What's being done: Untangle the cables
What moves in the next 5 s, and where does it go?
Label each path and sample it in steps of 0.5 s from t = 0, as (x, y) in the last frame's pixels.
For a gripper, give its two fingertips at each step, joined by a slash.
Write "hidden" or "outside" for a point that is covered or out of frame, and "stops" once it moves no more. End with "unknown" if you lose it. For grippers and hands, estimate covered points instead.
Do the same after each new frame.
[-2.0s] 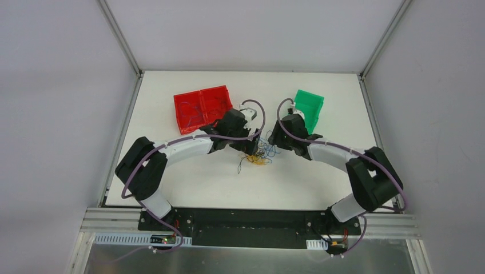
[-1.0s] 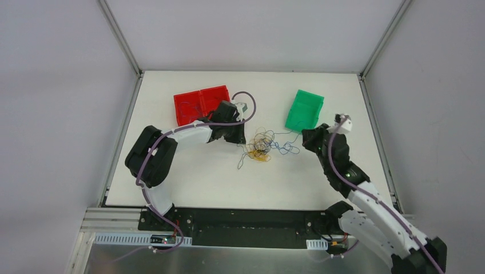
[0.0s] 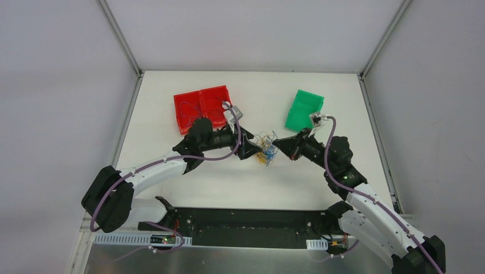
blue cable: (271, 149) (266, 149) (264, 150) (260, 149) (255, 146) (249, 142) (250, 138) (243, 98) (210, 78) (181, 69) (190, 89)
yellow cable: (263, 151) (266, 151) (265, 153) (262, 154) (259, 155) (255, 156) (255, 156) (262, 143) (266, 136) stops
black cable: (264, 147) (265, 150) (264, 153) (262, 155) (258, 157) (255, 159) (256, 158) (260, 149) (268, 147) stops
blue cable: (270, 155) (266, 159) (267, 166) (267, 169) (264, 170) (261, 171) (261, 170) (268, 158) (279, 154) (275, 156) (274, 155)
robot's left gripper: (255, 136)/(263, 148) (263, 141)/(271, 158) (261, 139)/(268, 152) (266, 147)/(267, 147) (255, 138)/(255, 138) (254, 140)/(254, 140) (257, 144)/(257, 144) (246, 85)/(246, 85) (198, 55)/(199, 56) (168, 51)/(168, 51) (181, 62)/(181, 62)
robot's right gripper: (273, 141)/(273, 141) (265, 148)/(265, 148) (262, 152)/(262, 152) (260, 154)/(260, 153) (273, 139)/(285, 137) (260, 152)/(271, 148) (247, 154)/(257, 149) (260, 139)/(265, 138) (272, 139)/(277, 140) (270, 139)/(281, 143) (269, 135)/(282, 140)

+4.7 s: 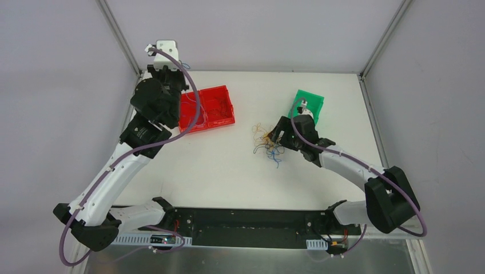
blue cable: (187, 83) (193, 94) (193, 110) (194, 118) (193, 120) stops
robot's left gripper: (174, 58)/(174, 58) (183, 66)/(184, 66) (183, 87)/(184, 87) (195, 107)/(195, 107) (194, 119)/(197, 119) (184, 102)/(194, 100) (185, 102)/(195, 99) (177, 126)/(190, 116) (179, 139)/(191, 129) (176, 139)/(182, 132) (180, 131)/(180, 131)

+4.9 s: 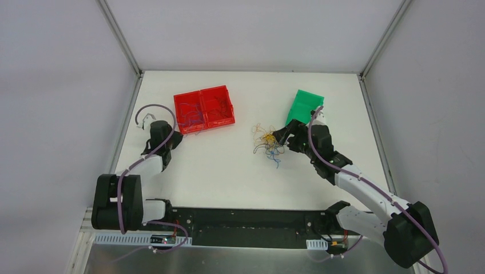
yellow cable: (264, 136) (264, 136) (264, 136) (264, 136) (264, 136) (264, 136) (261, 141) (255, 147) (254, 150) (258, 149) (260, 148)
black cable: (268, 147) (268, 147) (268, 147) (268, 147) (268, 147) (268, 147) (266, 150) (262, 155) (261, 157) (265, 155) (266, 154)
blue cable: (274, 155) (274, 155) (273, 155) (272, 156) (271, 156) (271, 156) (269, 158) (266, 162) (267, 163) (271, 161) (273, 160)
robot's left gripper: (180, 132)/(180, 132) (182, 114)/(182, 114) (190, 110)/(190, 109) (188, 115)/(193, 113) (179, 103)/(194, 95) (212, 130)/(226, 127) (225, 126)/(238, 127) (230, 126)/(242, 130) (239, 128)/(249, 133) (244, 137)/(254, 139) (251, 141)/(258, 143)
robot's right gripper: (274, 133)/(288, 138) (274, 133)/(288, 138) (274, 133)/(287, 138) (274, 132)/(288, 138) (274, 132)/(288, 138) (273, 136)/(285, 141) (269, 141)/(269, 141) (262, 143)/(262, 143) (268, 140)/(268, 140) (273, 141)/(273, 141) (274, 141)/(274, 141)

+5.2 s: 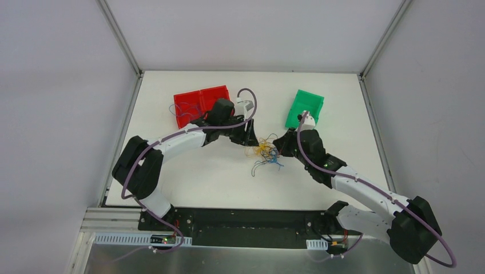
yellow cable: (261, 148) (261, 147) (266, 145) (262, 144) (253, 142) (250, 145) (244, 151) (240, 157) (242, 159) (252, 157) (261, 154)
black cable: (266, 154) (268, 154) (271, 152) (269, 151) (261, 153) (252, 158) (242, 166) (233, 173) (233, 173) (240, 169) (250, 164)
blue cable: (273, 160) (277, 159) (295, 156) (296, 160) (286, 167) (277, 167) (266, 167) (258, 167) (260, 168) (267, 165) (275, 162)
robot's left gripper: (253, 141)/(260, 143) (251, 142)/(251, 142) (210, 128)/(210, 128) (219, 125)/(219, 125) (233, 131)/(233, 131) (230, 133)/(230, 134) (212, 130)/(212, 130) (232, 132)/(232, 133) (234, 130)/(234, 130) (236, 131)/(250, 135) (246, 136)/(255, 146)
robot's right gripper: (274, 141)/(274, 141) (284, 139)/(284, 139) (313, 137)/(313, 137) (292, 136)/(301, 141) (256, 152)/(268, 147) (255, 143)/(265, 139) (268, 138)/(277, 138) (248, 159)/(256, 149) (244, 159)/(244, 159) (267, 140)/(267, 140) (276, 133)/(276, 133)

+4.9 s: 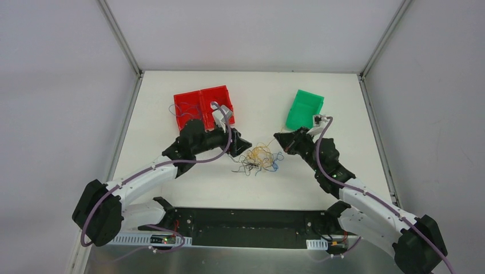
yellow cable: (261, 154) (262, 154) (265, 154) (265, 148) (265, 141) (267, 144) (266, 143) (263, 134) (268, 123) (297, 91) (309, 97)
black cable: (250, 164) (251, 164) (251, 162) (251, 153) (250, 145) (257, 151) (264, 153) (264, 151) (265, 145) (264, 128) (246, 135)
blue cable: (275, 162) (276, 162) (276, 162) (261, 161) (246, 160) (251, 159) (250, 159) (250, 160) (249, 159) (250, 158) (246, 151)
robot's left gripper: (242, 133)/(252, 143) (253, 143)/(260, 151) (260, 151)/(260, 153) (235, 132)/(235, 132) (228, 126)/(229, 126) (231, 132)/(242, 136) (248, 134)/(258, 145) (256, 124)/(264, 136) (263, 135)/(268, 140) (259, 132)/(266, 136) (247, 131)/(247, 132)
robot's right gripper: (275, 134)/(275, 134) (277, 132)/(277, 132) (280, 131)/(280, 131) (314, 130)/(314, 130) (333, 141)/(333, 141) (312, 134)/(312, 134) (285, 97)/(285, 97) (264, 99)/(264, 99) (273, 77)/(273, 77) (338, 33)/(338, 33) (384, 47)/(384, 47)

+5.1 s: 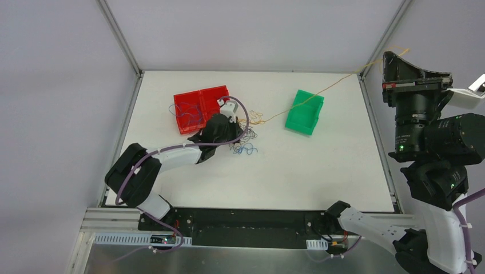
yellow cable: (310, 99) (284, 136) (272, 150) (266, 152) (268, 146) (265, 133) (262, 137) (253, 156) (252, 161) (254, 171) (256, 172)
black cable: (243, 137) (240, 132) (246, 137) (249, 140) (246, 139) (231, 136) (228, 134) (224, 137) (243, 153) (245, 159) (246, 159)
blue cable: (246, 149) (236, 145) (239, 148) (240, 150) (238, 154) (226, 152) (224, 151) (219, 150) (227, 160) (239, 170) (240, 170)
robot's left gripper: (243, 130)/(243, 130) (235, 125)/(235, 125) (247, 133)/(247, 134) (247, 134)/(247, 134) (247, 133)/(248, 134) (228, 125)/(229, 125) (226, 127)/(226, 127) (209, 126)/(210, 126) (236, 131)/(237, 131) (254, 145)/(256, 146) (257, 146)/(258, 148)
robot's right gripper: (388, 52)/(388, 52) (350, 112)/(351, 112) (292, 143)/(306, 147) (253, 164)/(263, 158) (249, 161)/(253, 158) (278, 139)/(278, 139) (310, 136)/(310, 136) (330, 140)/(330, 140) (277, 146)/(283, 145) (261, 158)/(266, 154) (254, 161)/(259, 157)

